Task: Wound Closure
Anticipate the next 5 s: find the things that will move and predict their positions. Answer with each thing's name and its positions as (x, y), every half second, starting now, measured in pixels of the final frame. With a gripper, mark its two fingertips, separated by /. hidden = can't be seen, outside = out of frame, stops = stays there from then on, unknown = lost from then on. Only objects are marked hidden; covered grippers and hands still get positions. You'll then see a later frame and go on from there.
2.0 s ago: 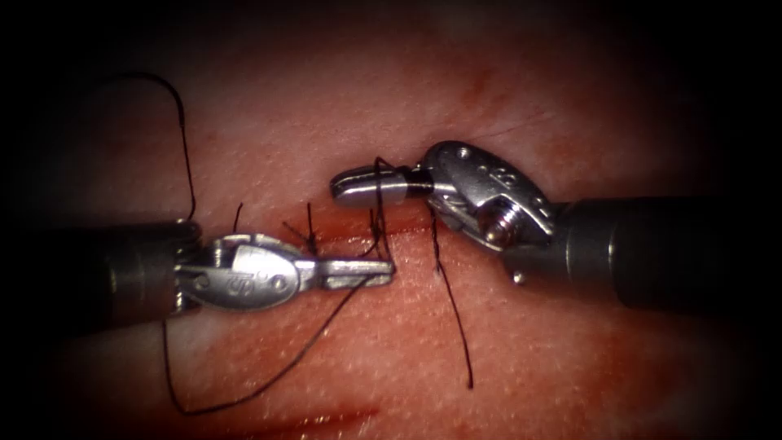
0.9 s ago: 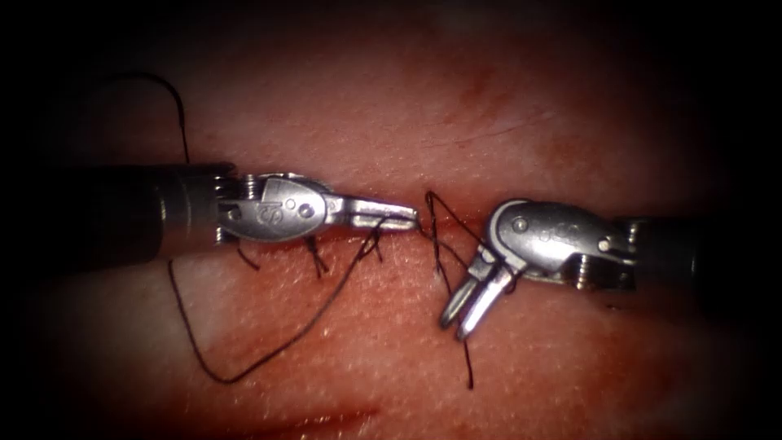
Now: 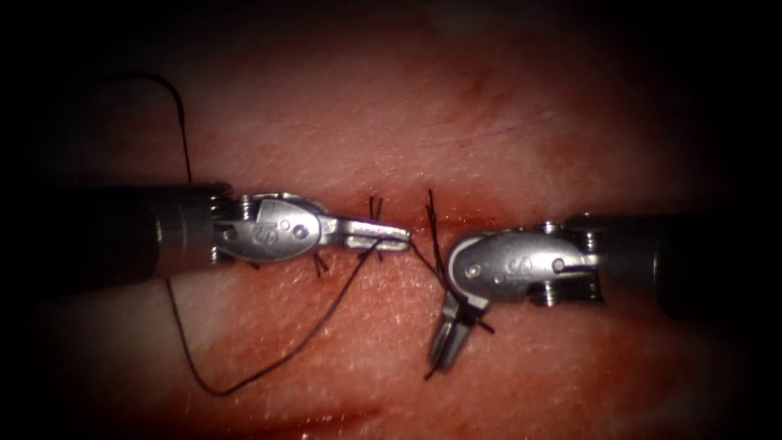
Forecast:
black suture thread: (315, 290) (290, 326) (293, 306) (298, 310) (302, 313) (307, 316) (311, 306) (314, 288) (318, 269) (314, 284) (310, 299)
curved suture needle: (154, 92) (147, 94) (142, 97) (144, 129) (145, 142) stops
short black suture tail: (447, 329) (437, 229) (441, 175) (427, 172) (423, 163) (435, 151) (440, 146) stops
left gripper: (409, 235)/(407, 246) (409, 353)/(406, 364) outside outside outside (510, 343)/(501, 362) (492, 300)/(485, 317) (463, 228)/(457, 243) (434, 155)/(430, 169) (425, 202)/(422, 214) (417, 249)/(413, 260)
right gripper: (430, 363)/(441, 372) (429, 246)/(437, 253) (418, 148)/(426, 158) (400, 147)/(407, 157) (397, 124)/(406, 147) (420, 84)/(433, 137) (415, 105)/(426, 158) (391, 166)/(397, 200) (368, 227)/(368, 242) (390, 191)/(381, 213) (413, 155)/(395, 185)

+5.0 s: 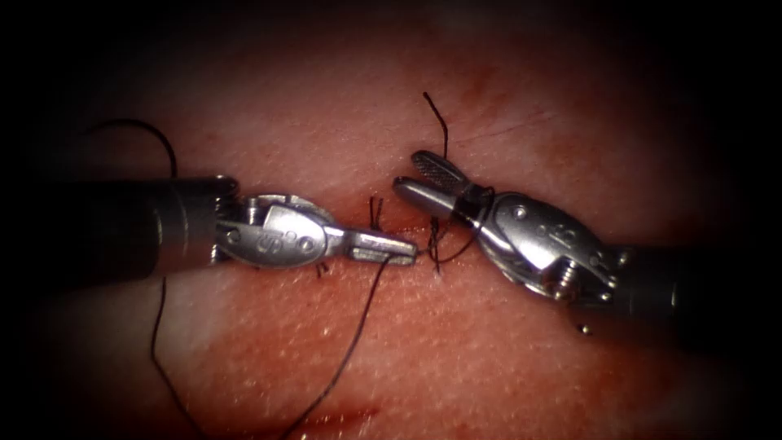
black suture thread: (310, 299) (312, 281) (315, 275) (310, 279) (309, 240) (315, 184) (318, 161) (322, 163) (329, 175) (319, 184) (310, 187)
short black suture tail: (441, 145) (441, 145) (441, 145) (437, 148) (446, 185) (438, 215) (435, 242) (438, 266) (441, 288) (443, 294) (444, 295)
left gripper: (417, 249)/(413, 260) (426, 218)/(424, 229) (444, 209)/(440, 221) (433, 215)/(430, 226) (400, 135)/(399, 146) (378, 42)/(378, 52) (380, 7)/(380, 11) (379, 1)/(379, 4) (373, 3)/(373, 12) (372, 9)/(372, 21) (382, 7)/(382, 21)
right gripper: (413, 155)/(395, 185) (459, 122)/(418, 156) (457, 105)/(407, 143) (424, 122)/(414, 131) (430, 160)/(421, 169) (431, 204)/(422, 215) (433, 247)/(426, 257) (453, 263)/(432, 289) (483, 262)/(439, 316) (525, 216)/(474, 276) (508, 160)/(461, 218)

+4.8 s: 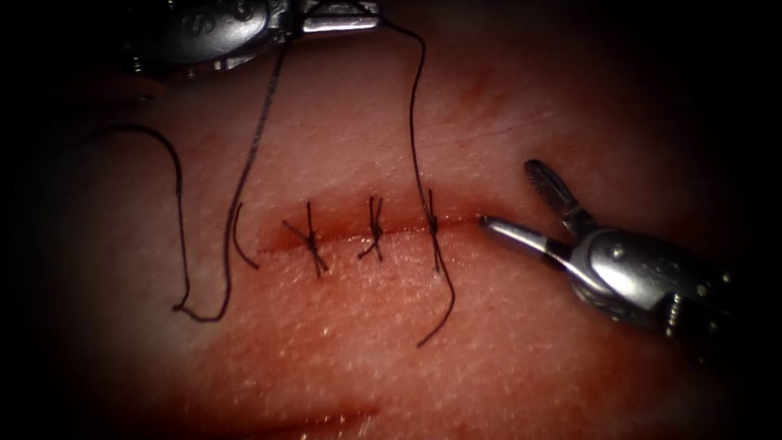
black suture thread: (312, 187) (308, 188) (304, 189) (298, 198) (291, 213) (307, 284) (257, 356) (164, 326) stops
left gripper: (380, 9)/(380, 23) (386, 5)/(386, 17) (391, 1)/(391, 10) (392, 33)/(392, 44) (391, 88)/(391, 106) (427, 239)/(425, 259) (479, 420)/(469, 436) (413, 317)/(396, 438) (404, 278)/(415, 397) (422, 290)/(447, 359) (439, 319)/(446, 345)
right gripper: (530, 161)/(481, 220) (475, 157)/(431, 214) (420, 153)/(381, 208) (436, 142)/(397, 196) (499, 126)/(457, 180) (593, 107)/(551, 160) (664, 94)/(622, 146) (632, 103)/(591, 156) (615, 115)/(575, 171) (602, 125)/(562, 183) (591, 136)/(550, 193)

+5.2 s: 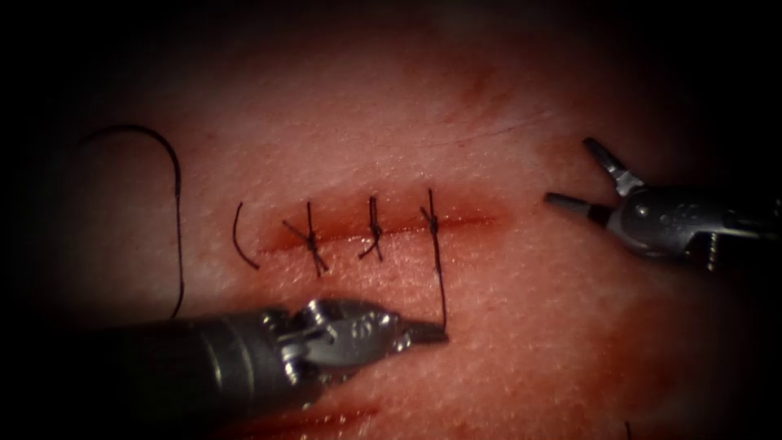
short black suture tail: (442, 297) (425, 279) (419, 276) (428, 281) (428, 286) (454, 293) (534, 304) (582, 309) (585, 337) stops
left gripper: (446, 330)/(446, 339) (423, 284)/(424, 293) (417, 282)/(417, 292) (426, 284)/(429, 295) (426, 294)/(428, 306) (443, 310)/(445, 321) (516, 326)/(518, 336) (540, 291)/(553, 352) (463, 233)/(487, 375) (342, 174)/(348, 326) (234, 162)/(231, 314)
right gripper: (586, 141)/(545, 197) (461, 197)/(435, 268) (408, 214)/(398, 282) (375, 199)/(363, 266) (377, 196)/(367, 264) (430, 193)/(414, 262) (594, 147)/(570, 212) (660, 127)/(628, 188) (589, 150)/(565, 218) (499, 175)/(491, 255) (492, 163)/(492, 245)

